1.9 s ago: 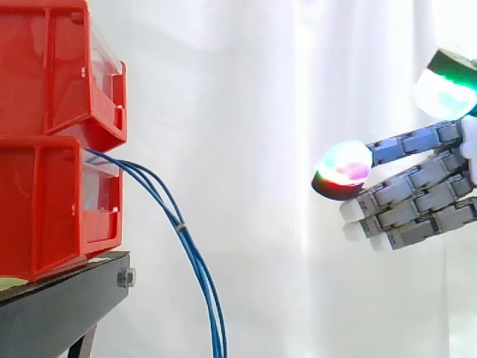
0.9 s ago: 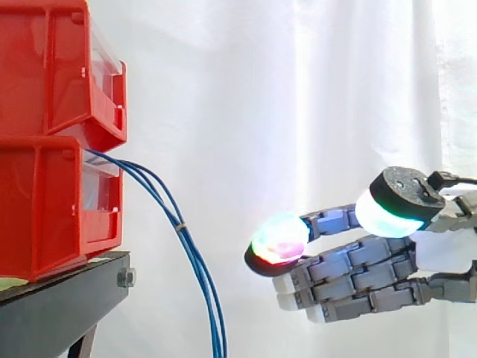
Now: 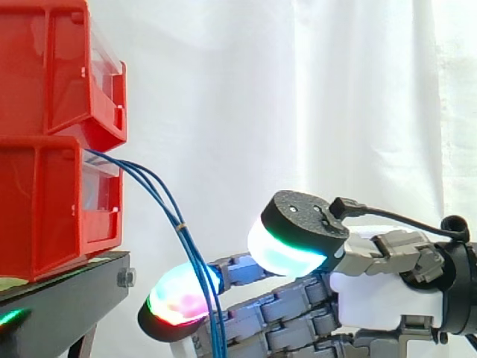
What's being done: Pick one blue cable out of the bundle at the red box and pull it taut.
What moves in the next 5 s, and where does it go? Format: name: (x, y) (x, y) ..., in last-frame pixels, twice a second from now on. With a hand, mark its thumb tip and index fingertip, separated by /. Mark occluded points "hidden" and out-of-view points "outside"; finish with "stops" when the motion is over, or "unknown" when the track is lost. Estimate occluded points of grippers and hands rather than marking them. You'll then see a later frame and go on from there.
blue cable: (188, 234) (188, 233) (188, 233) (198, 226) (209, 219) (218, 213) (222, 212) (226, 212) (228, 211) (228, 213) (227, 217)
blue cable: (181, 236) (181, 235) (182, 234) (192, 227) (202, 219) (210, 213) (215, 212) (219, 212) stops
blue cable with yellow tape: (185, 228) (185, 227) (185, 227) (195, 222) (205, 217) (214, 213) (218, 212) (221, 212) stops
five-fingered robot hand: (274, 255)/(179, 295) (266, 247)/(178, 288) (259, 239)/(177, 280) (252, 225)/(179, 262) (245, 211)/(181, 244) (240, 199)/(183, 230) (237, 194)/(188, 228) (235, 189)/(193, 227) (234, 192)/(200, 223) (238, 200)/(209, 225) (240, 213)/(211, 233)

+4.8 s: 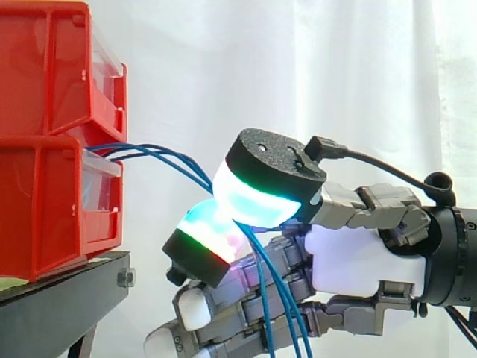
blue cable: (230, 215) (231, 226) (232, 225) (228, 220) (224, 219) (219, 218) (218, 222) (226, 212) (231, 210) (228, 211) (227, 211)
blue cable: (225, 212) (225, 221) (224, 220) (220, 215) (217, 215) (213, 214) (214, 213) (219, 210) stops
blue cable with yellow tape: (226, 213) (219, 218) (218, 216) (218, 213) (216, 213) (215, 214) (212, 216) (221, 208) (226, 209) (223, 211) (221, 211)
five-fingered robot hand: (241, 205)/(215, 227) (236, 215)/(210, 238) (231, 207)/(207, 233) (230, 203)/(203, 228) (230, 205)/(201, 228) (230, 207)/(198, 229) (232, 215)/(198, 227) (227, 183)/(200, 220) (227, 185)/(205, 218) (233, 200)/(202, 221) (233, 197)/(201, 222)

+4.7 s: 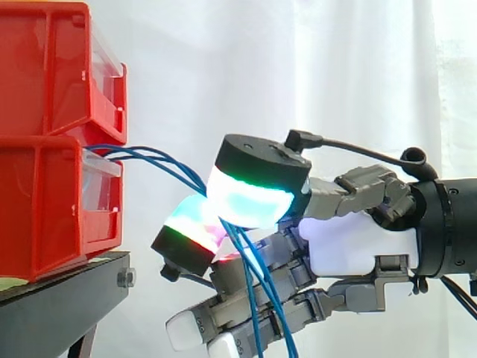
blue cable: (224, 212) (228, 210) (228, 211) (229, 213) (231, 216) (235, 217) (239, 216) (235, 217) (229, 218) (232, 219) (238, 219)
blue cable with yellow tape: (219, 211) (223, 211) (218, 212) (221, 213) (223, 214) (225, 214) (229, 215) (226, 215) (222, 216) (224, 217) (228, 216)
five-fingered robot hand: (236, 207)/(199, 222) (232, 189)/(203, 222) (229, 175)/(196, 226) (230, 185)/(200, 226) (234, 202)/(205, 226) (234, 203)/(206, 226) (232, 196)/(209, 226) (233, 198)/(207, 228) (235, 201)/(203, 230) (234, 201)/(206, 229) (232, 197)/(209, 228)

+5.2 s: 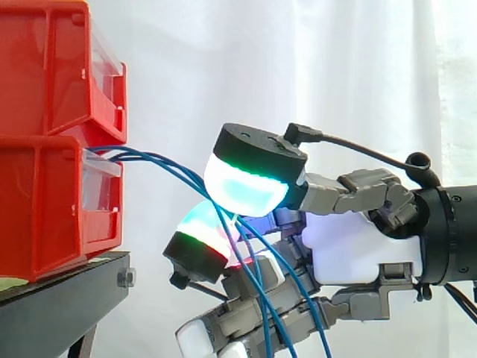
blue cable: (238, 219) (231, 219) (231, 229) (210, 221) (216, 217) (221, 212) (223, 210) (211, 220) (210, 222) (214, 223) (219, 223)
blue cable: (221, 216) (217, 216) (217, 225) (206, 223) (210, 218) (213, 212) (189, 225) (178, 228) (175, 228) stops
blue cable with yellow tape: (227, 216) (221, 217) (213, 221) (206, 220) (212, 215) (217, 210) (219, 207) (205, 223) (203, 225) (207, 223) (213, 222)
five-fingered robot hand: (232, 195)/(209, 227) (226, 195)/(202, 231) (230, 207)/(200, 238) (241, 208)/(198, 240) (236, 199)/(197, 229) (232, 189)/(197, 218) (227, 181)/(196, 209) (228, 204)/(192, 229) (232, 190)/(193, 233) (235, 193)/(198, 234) (237, 203)/(203, 236)

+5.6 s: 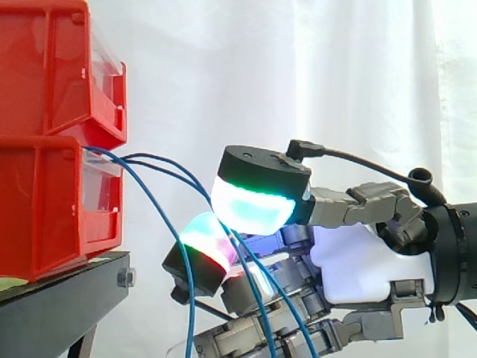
blue cable: (225, 224) (221, 220) (220, 220) (219, 222) (221, 224) (235, 210) (247, 205) (256, 201) (259, 202) (263, 202) (264, 208)
blue cable with yellow tape: (219, 220) (217, 217) (215, 218) (204, 223) (206, 223) (214, 219) (199, 223) (189, 226) (186, 228) (182, 229) (182, 230)
five-fingered robot hand: (240, 216)/(209, 239) (239, 216)/(208, 239) (238, 216)/(206, 240) (229, 214)/(200, 246) (230, 215)/(202, 245) (236, 177)/(210, 225) (238, 170)/(216, 212) (239, 167)/(220, 204) (237, 167)/(221, 204) (236, 168)/(222, 204) (241, 178)/(230, 214)

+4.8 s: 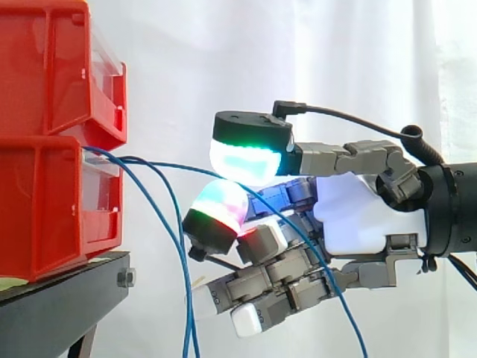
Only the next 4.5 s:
blue cable: (265, 202) (264, 216) (284, 200) (320, 158) stops
blue cable: (172, 233) (172, 233) (162, 235) (148, 237) stops
blue cable with yellow tape: (180, 230) (184, 231) (181, 231) (168, 231) (160, 233) (156, 233) stops
five-fingered robot hand: (235, 168)/(223, 204) (251, 193)/(240, 229) (295, 188)/(284, 222) (355, 153)/(339, 185) (363, 154)/(345, 184) (364, 157)/(346, 188) stops

